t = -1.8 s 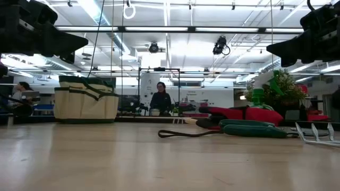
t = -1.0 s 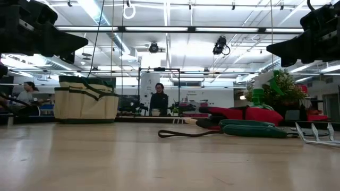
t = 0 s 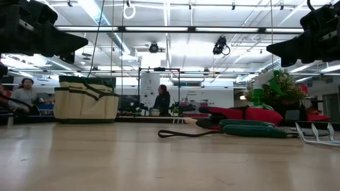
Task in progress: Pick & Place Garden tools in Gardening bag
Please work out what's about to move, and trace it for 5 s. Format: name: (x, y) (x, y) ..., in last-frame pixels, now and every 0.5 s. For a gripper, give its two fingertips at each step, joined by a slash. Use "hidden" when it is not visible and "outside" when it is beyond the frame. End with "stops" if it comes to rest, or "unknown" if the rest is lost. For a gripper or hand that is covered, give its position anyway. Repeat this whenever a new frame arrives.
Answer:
robot's right gripper: (267, 49)/(266, 50) (267, 49)/(266, 50) (267, 49)/(266, 50) (267, 49)/(266, 50) (267, 49)/(266, 50) (266, 49)/(265, 50) (264, 44)/(264, 44) (266, 22)/(266, 22) outside outside outside

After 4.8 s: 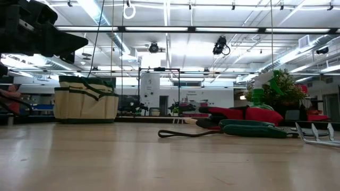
robot's right gripper: outside outside outside outside (250, 23)/(250, 23) (253, 37)/(253, 37) (268, 53)/(268, 53) (276, 55)/(274, 58) (275, 69)/(272, 72) (270, 78)/(268, 80) (268, 80)/(267, 81)

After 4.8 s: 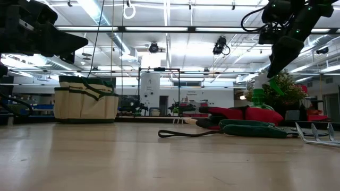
green spray bottle: (260, 101) (260, 101) (260, 101) (259, 101) (259, 100) (253, 79) (245, 63) (229, 54) (211, 47) (189, 38) (169, 38)
robot's right gripper: (268, 78)/(266, 79) (268, 80)/(267, 82) (268, 81)/(267, 81) (268, 81)/(267, 81) (268, 81)/(267, 81) (263, 54)/(263, 55) (255, 38)/(255, 39) (243, 34)/(241, 36) (226, 23)/(225, 25) (205, 7)/(204, 9) (184, 10)/(183, 12)

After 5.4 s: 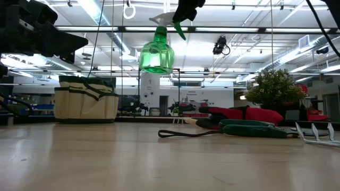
robot's left gripper: (88, 43)/(87, 43) (88, 43)/(87, 43) (88, 43)/(87, 43) (89, 44)/(89, 44) (90, 43)/(90, 43) (88, 21)/(88, 20) (103, 5)/(103, 4) (121, 3)/(120, 2) (134, 5)/outside (150, 12)/(151, 0) (159, 22)/(160, 9)

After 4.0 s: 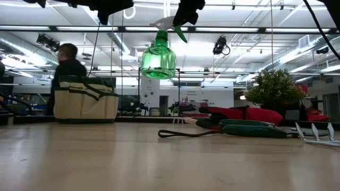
green spray bottle: (160, 51) (160, 51) (160, 51) (159, 51) (159, 51) (158, 50) (158, 51) (158, 51) (157, 52) (155, 50) (148, 44)
robot's left gripper: (134, 5)/outside (150, 12)/(151, 0) (159, 22)/(160, 9) (164, 27)/(166, 15) (166, 27)/(168, 17) (167, 25)/(167, 19) (167, 24)/(167, 20) (167, 24)/(167, 20) (166, 24)/(167, 21) (163, 24)/(164, 21) (149, 21)/(150, 18)
robot's right gripper: (175, 24)/(175, 26) (175, 24)/(175, 26) (175, 24)/(175, 26) (175, 24)/(175, 26) (174, 24)/(174, 26) (175, 24)/(174, 26) (175, 24)/(174, 26) (175, 24)/(174, 26) (175, 21)/(174, 28) (185, 1)/(183, 10) outside/(186, 4)

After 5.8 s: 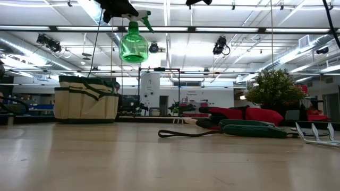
green spray bottle: (134, 39) (132, 42) (130, 44) (123, 48) (106, 55) (94, 60) (93, 65) (96, 76) (100, 85) stops
robot's left gripper: (136, 18)/(137, 15) (136, 19)/(137, 16) (134, 21)/(135, 19) (124, 31)/(126, 30) (110, 37)/(112, 36) (102, 43)/(104, 43) (101, 49)/(103, 49) (106, 61)/(109, 61) (110, 68)/(112, 68) stops
robot's right gripper: (188, 5)/(188, 5) (191, 15)/(191, 15) (210, 13)/(210, 13) (211, 15)/(211, 15) stops

